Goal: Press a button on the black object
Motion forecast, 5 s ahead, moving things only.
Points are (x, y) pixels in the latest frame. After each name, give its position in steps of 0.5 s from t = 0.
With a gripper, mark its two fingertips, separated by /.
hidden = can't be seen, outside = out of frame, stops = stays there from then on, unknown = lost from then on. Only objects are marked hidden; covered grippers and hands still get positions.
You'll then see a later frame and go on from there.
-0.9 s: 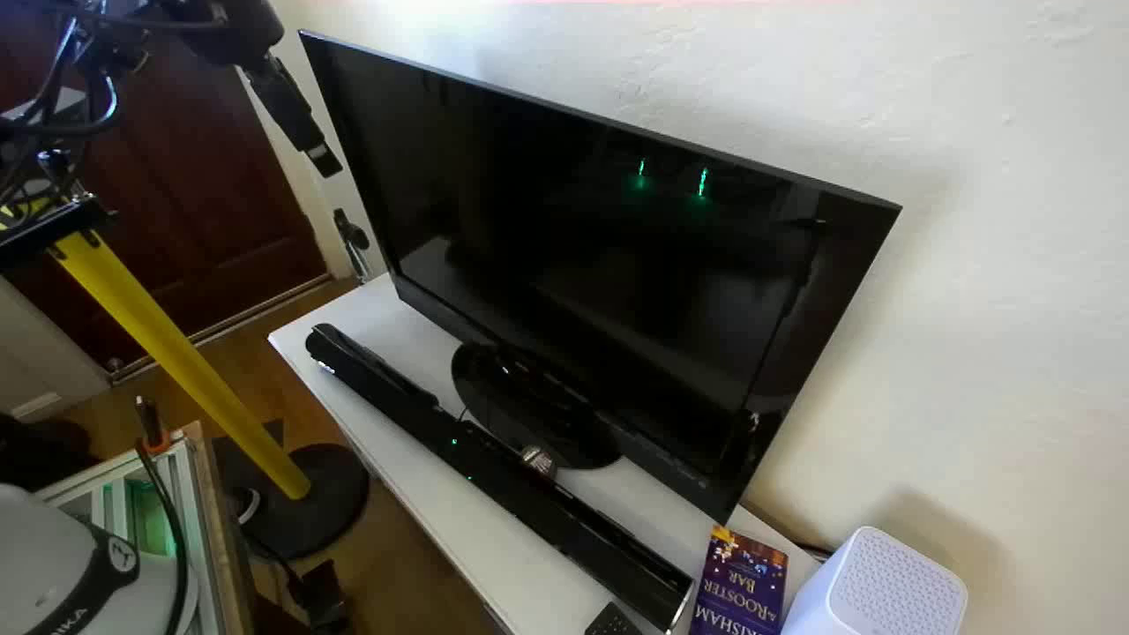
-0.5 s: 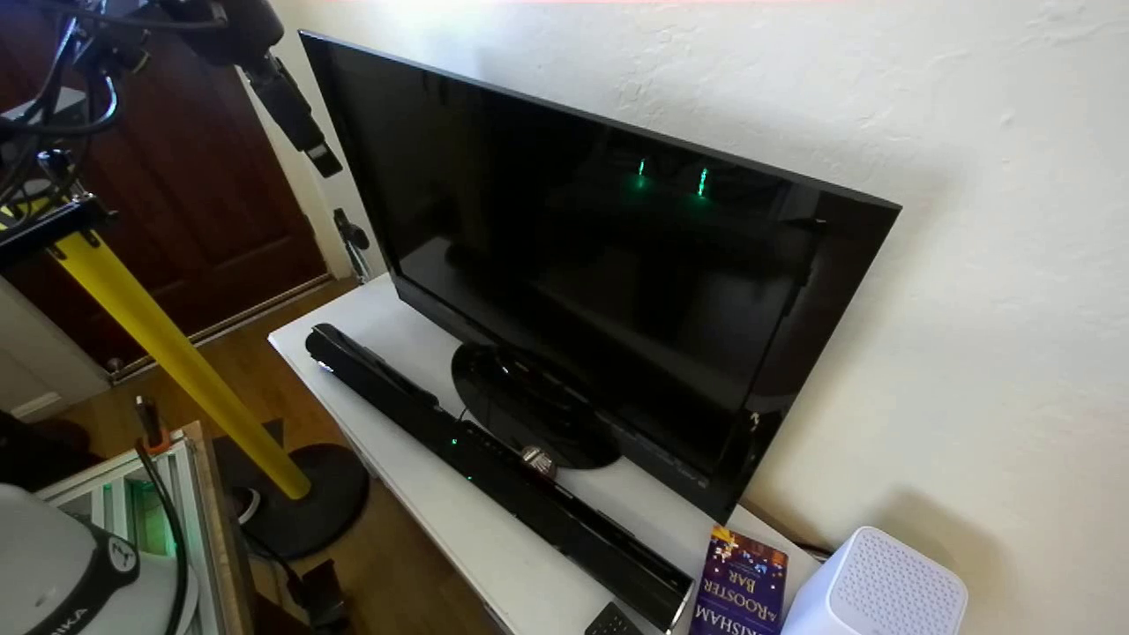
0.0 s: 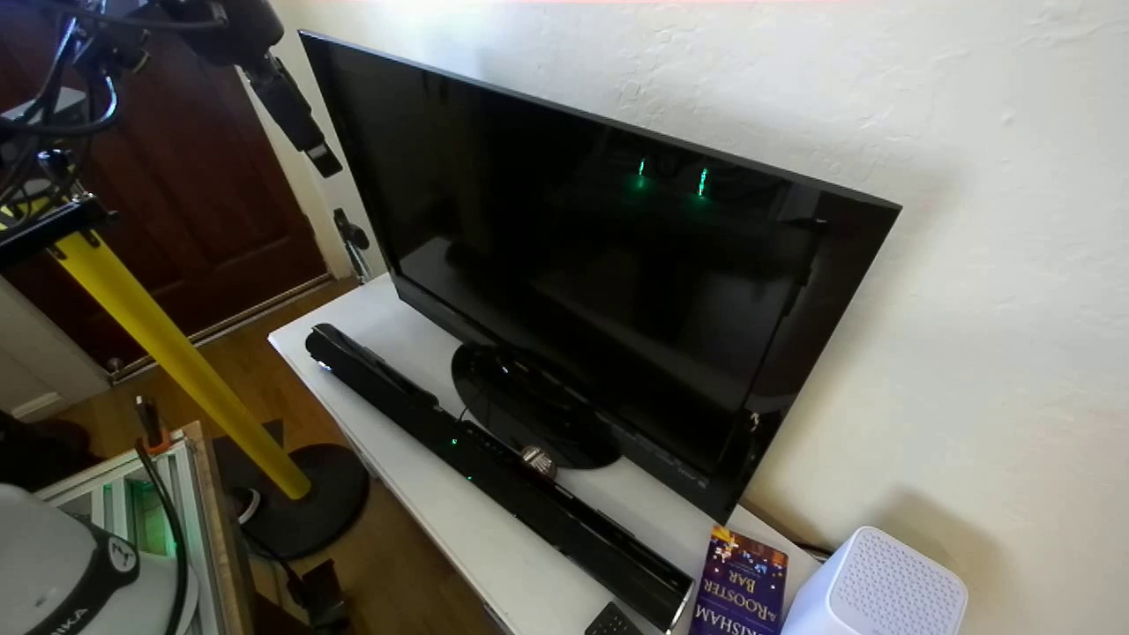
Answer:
gripper: (334, 170)/(317, 137) (377, 202)/(351, 167) (430, 291)/(391, 250) (469, 328)/(432, 286) (486, 333)/(450, 292) (486, 382)/(449, 342) (473, 398)/(436, 358) (462, 403)/(426, 364) (450, 398)/(433, 382) (451, 400)/(451, 400) (454, 397)/(454, 396)

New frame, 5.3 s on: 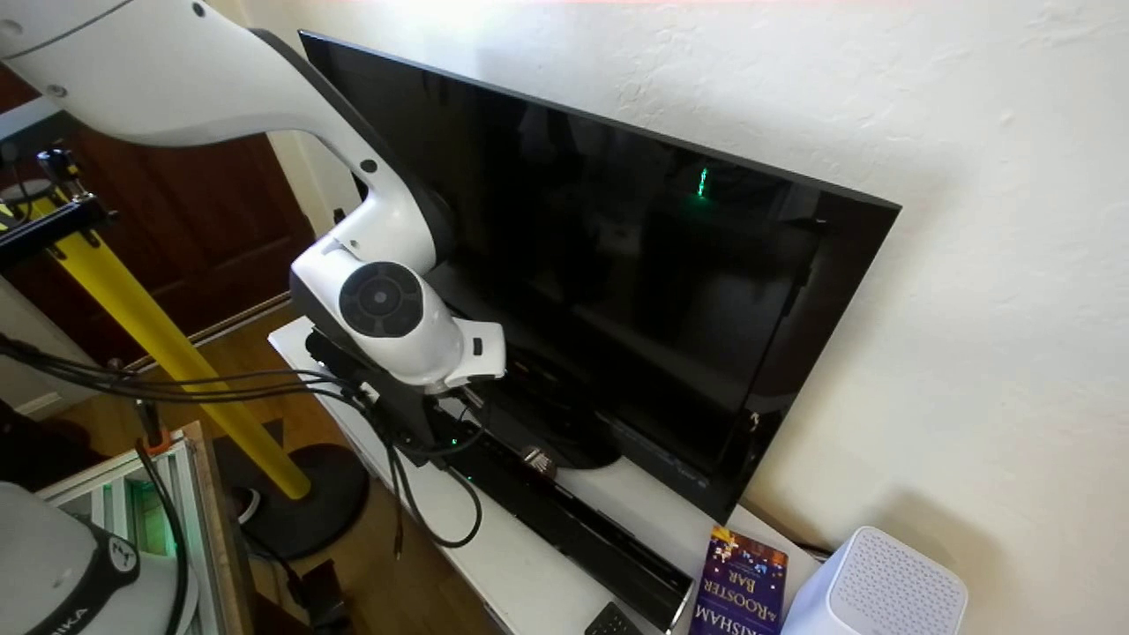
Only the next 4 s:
gripper: (462, 396)/(461, 396) (463, 405)/(462, 405) (472, 410)/(471, 409) (474, 422)/(473, 421) (474, 425)/(473, 424) (485, 411)/(485, 411) (480, 410)/(480, 409) (471, 411)/(459, 400) (444, 400)/(413, 368)

